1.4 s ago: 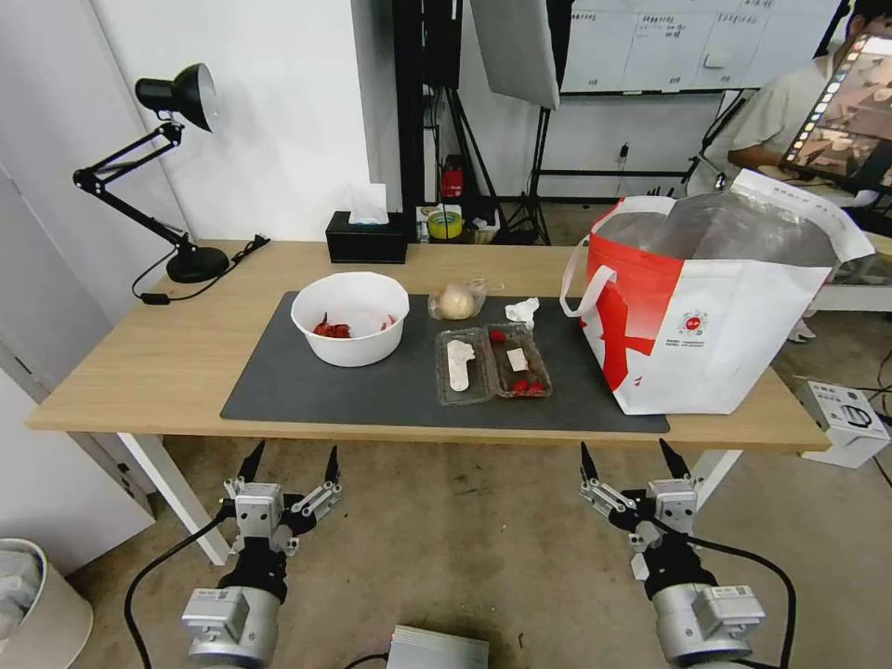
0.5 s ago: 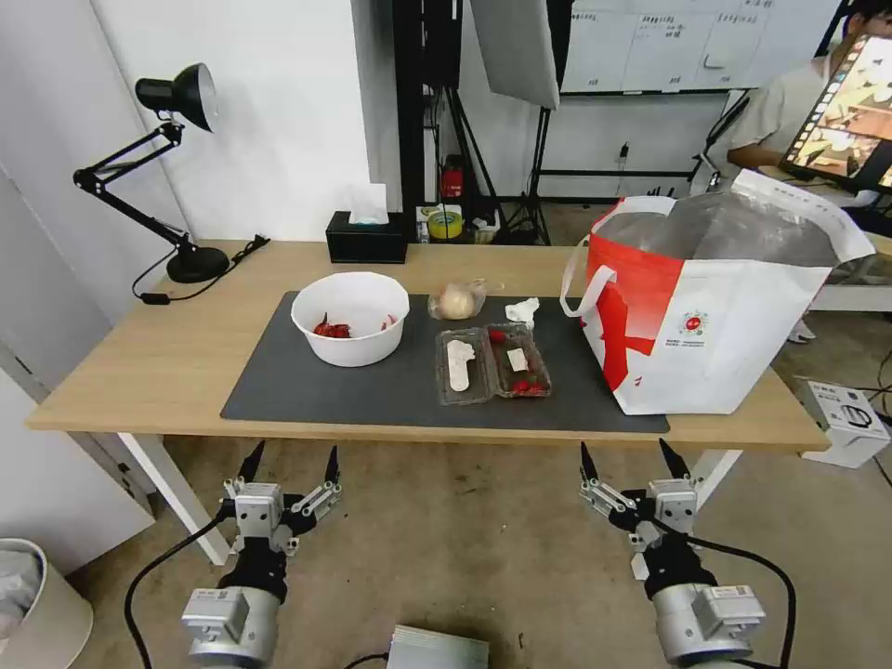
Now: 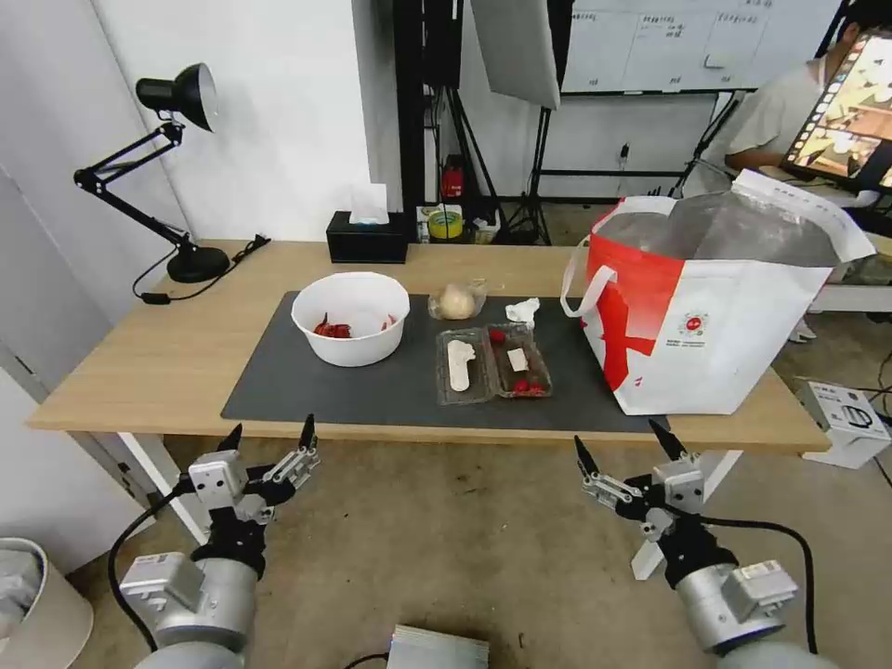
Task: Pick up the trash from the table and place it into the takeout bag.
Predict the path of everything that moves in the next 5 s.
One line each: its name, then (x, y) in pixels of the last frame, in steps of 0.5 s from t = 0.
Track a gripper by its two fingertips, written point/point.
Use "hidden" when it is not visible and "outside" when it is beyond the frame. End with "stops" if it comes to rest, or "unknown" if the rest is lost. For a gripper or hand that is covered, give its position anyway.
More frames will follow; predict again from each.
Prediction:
robot's left gripper: (238, 430)/(312, 417) (243, 430)/(317, 418) (266, 430)/(334, 416) (296, 435)/(349, 408) (364, 424)/(408, 397) (413, 426)/(452, 399) (432, 412)/(470, 381) (452, 413)/(491, 380) (462, 414)/(501, 379) (470, 412)/(509, 377) (473, 409)/(511, 372)
robot's right gripper: (651, 426)/(578, 441) (651, 417)/(578, 435) (652, 416)/(579, 434) (653, 417)/(579, 433) (665, 421)/(588, 437) (671, 430)/(593, 446) (672, 437)/(593, 450) (674, 439)/(595, 452) (676, 441)/(597, 454) stops

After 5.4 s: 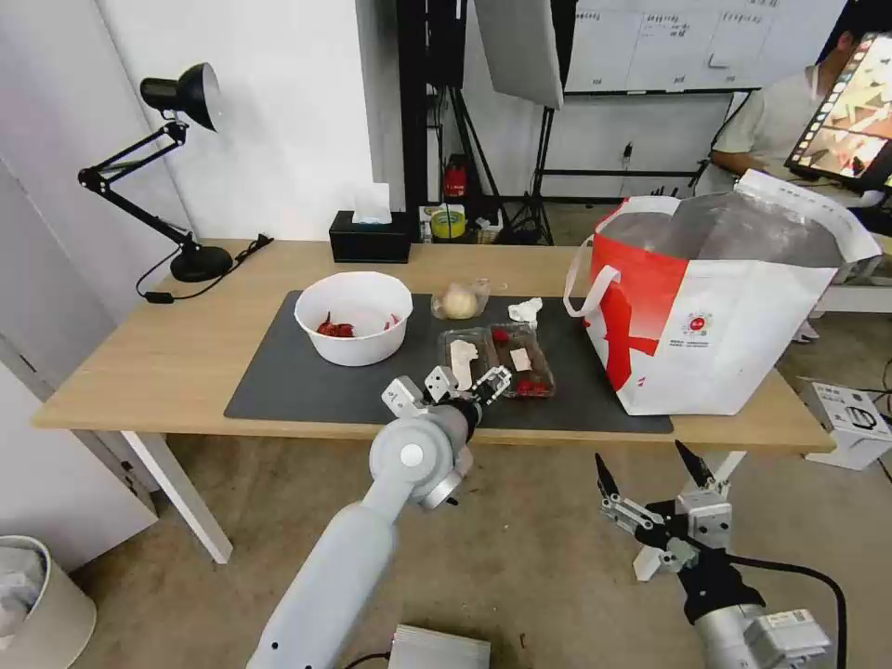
clear plastic clamshell food box: (498, 364) (495, 361) (497, 359) (502, 358) (510, 357) (517, 357) stops
robot's left gripper: (475, 407)/(512, 370) (466, 398)/(499, 358) (459, 384)/(488, 342) (464, 363)/(494, 320) (506, 355)/(541, 314) (506, 351)/(550, 318) (505, 326)/(541, 324) (520, 357)/(527, 360) (513, 371)/(513, 371) stops
robot's right gripper: (678, 447)/(599, 459) (675, 449)/(596, 461) (673, 449)/(594, 462) (675, 448)/(595, 462) (686, 450)/(604, 462) (691, 450)/(607, 461) (691, 446)/(607, 458) (697, 442)/(612, 453) (700, 437)/(616, 447) (701, 421)/(629, 417) (676, 398)/(639, 368)

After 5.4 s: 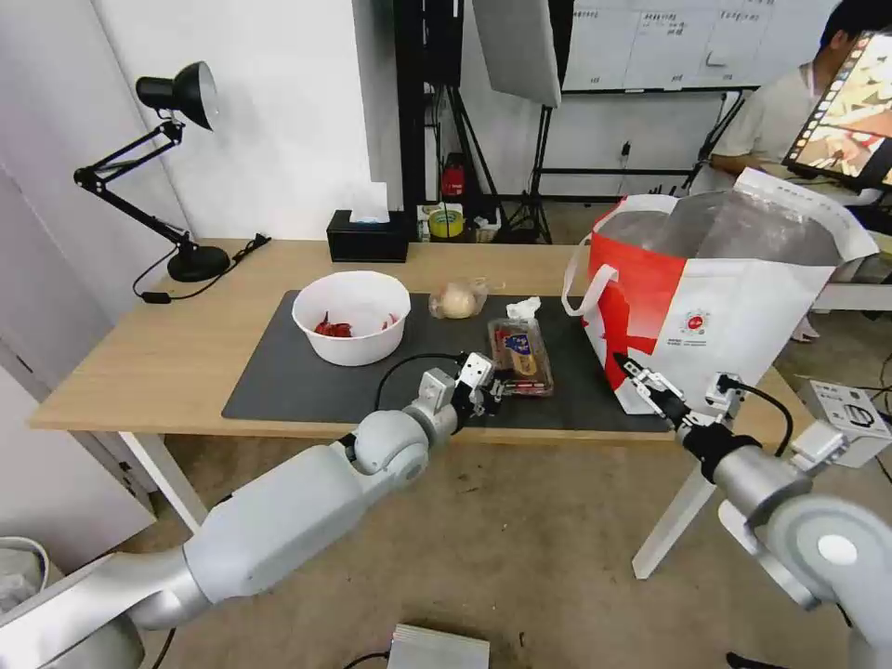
robot's right gripper: (642, 388)/(614, 357) (616, 373)/(589, 342) (581, 366)/(551, 337) (562, 368)/(532, 339) (548, 361)/(518, 332) (538, 356)/(507, 327) (533, 358)/(502, 330) (533, 357)/(501, 330) (532, 357)/(501, 330) (528, 359)/(496, 333) (520, 359)/(502, 344)

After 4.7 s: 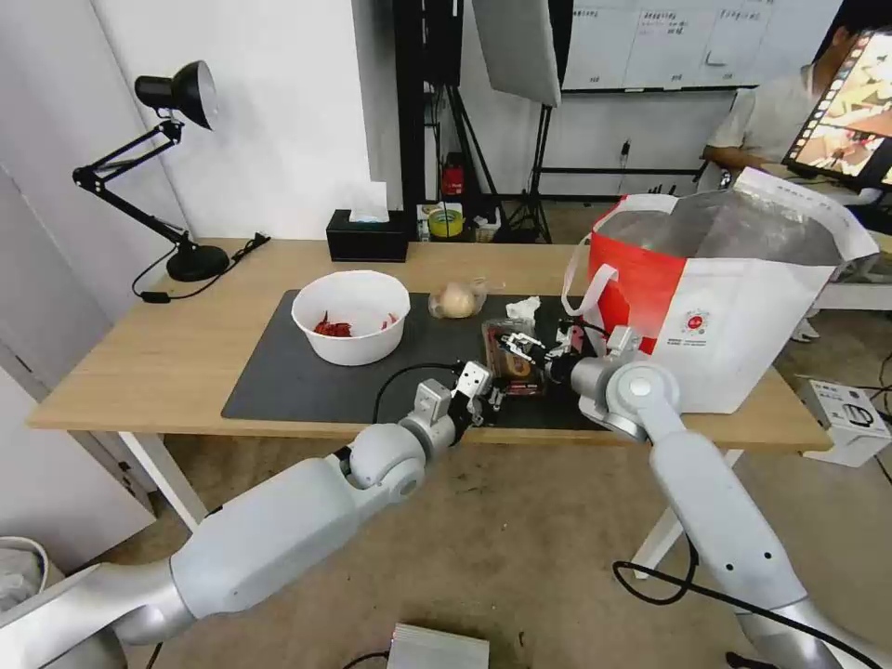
clear plastic clamshell food box: (514, 358) (504, 359) (502, 361) (500, 348) (519, 291) (545, 223) (631, 180) (730, 169) (721, 216) (714, 229) hidden
robot's left gripper: (512, 378)/(512, 378) (513, 377)/(513, 377) (508, 377)/(508, 377) (473, 372)/(473, 372) (436, 356)/(440, 358) (368, 359)/(406, 370) (347, 367)/(403, 381) (352, 369)/(408, 383) stops
robot's right gripper: (526, 361)/(498, 339) (518, 358)/(506, 349) (514, 358)/(514, 358) (511, 339)/(511, 339) (508, 317)/(508, 317) (536, 232)/(536, 232) (680, 133)/(679, 133) (762, 157)/(762, 157) (744, 213)/(744, 213) (737, 220)/(728, 215) (744, 215)/(710, 196)

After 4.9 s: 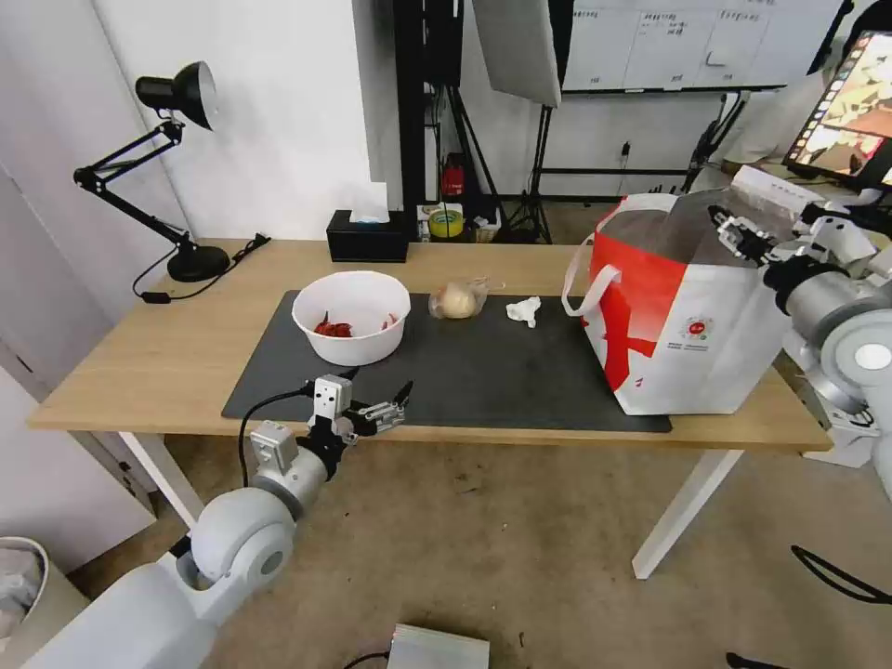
robot's left gripper: (356, 369)/(411, 384) (349, 366)/(405, 380) (328, 372)/(384, 388) (312, 381)/(369, 395) (304, 387)/(362, 401) (306, 389)/(363, 404) (311, 394)/(367, 409) stops
robot's right gripper: (742, 223)/(712, 207) (715, 193)/(668, 180) (629, 291)/(580, 311) (630, 356)/(578, 376) (640, 392)/(585, 405) (641, 395)/(586, 407) (641, 399)/(586, 409) (635, 392)/(579, 402) (613, 352)/(558, 365) (583, 324)/(529, 335) (566, 312)/(512, 319)

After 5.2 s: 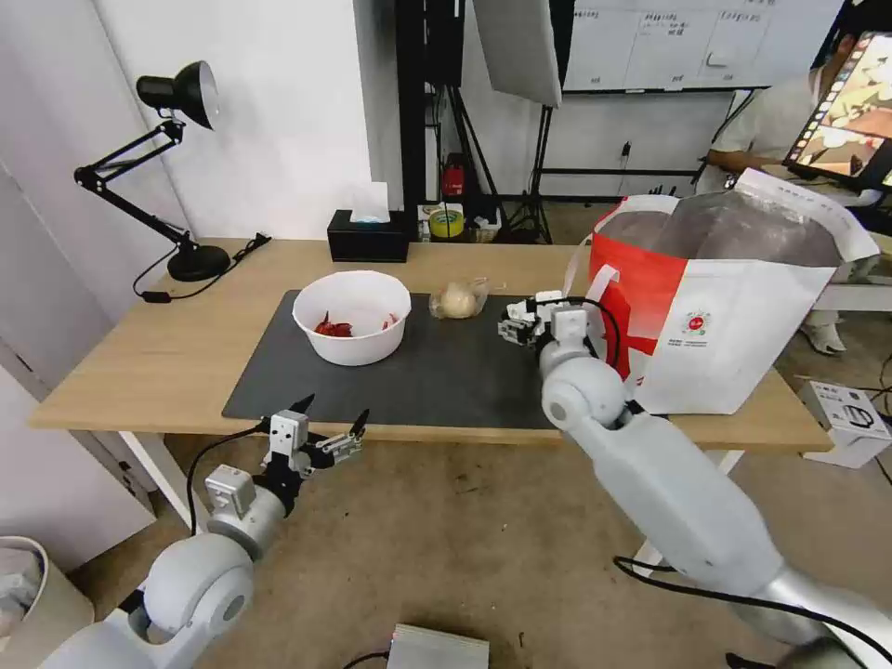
robot's right gripper: (560, 308)/(506, 313) (553, 301)/(500, 301) (544, 296)/(493, 294) (555, 295)/(505, 292) (553, 290)/(504, 286) (554, 291)/(505, 288) (557, 291)/(510, 290) (557, 301)/(509, 300) (557, 307)/(510, 307) (556, 307)/(515, 306) (542, 305)/(525, 305)

